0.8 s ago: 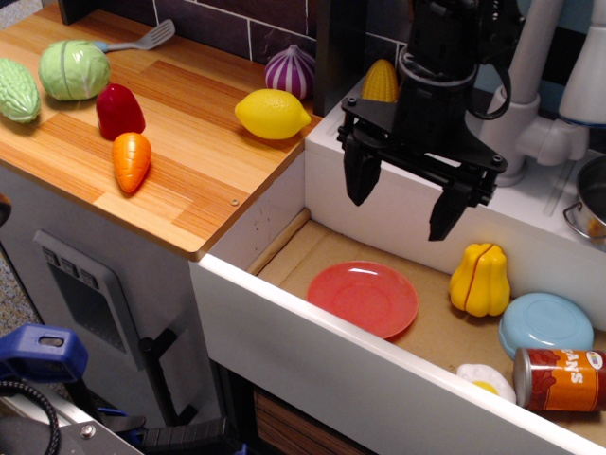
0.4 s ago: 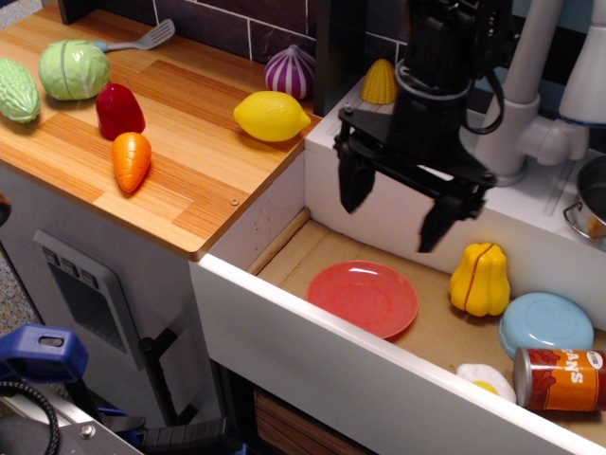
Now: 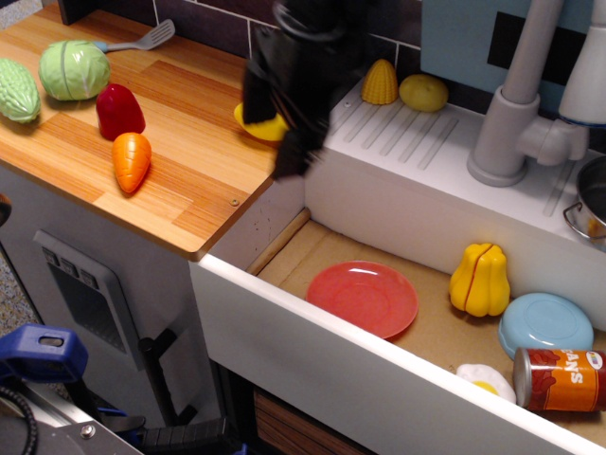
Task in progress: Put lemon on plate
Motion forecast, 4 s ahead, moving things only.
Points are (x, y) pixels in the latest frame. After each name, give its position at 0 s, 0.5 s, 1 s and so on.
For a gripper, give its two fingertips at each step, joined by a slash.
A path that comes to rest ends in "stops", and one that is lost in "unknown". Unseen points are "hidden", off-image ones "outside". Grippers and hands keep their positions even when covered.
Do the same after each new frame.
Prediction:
yellow lemon: (271, 117) (271, 117) (271, 117) (268, 119) (268, 119) (316, 156) (383, 218) (392, 258) (381, 274)
black robot gripper: (252, 123)/(281, 177) (266, 58)/(262, 112) (280, 62)/(269, 114) (277, 84)/(264, 131) (274, 102)/(265, 144) (317, 146)/(323, 188) (379, 209)/(398, 253) (387, 250)/(406, 294) (376, 267)/(394, 312)

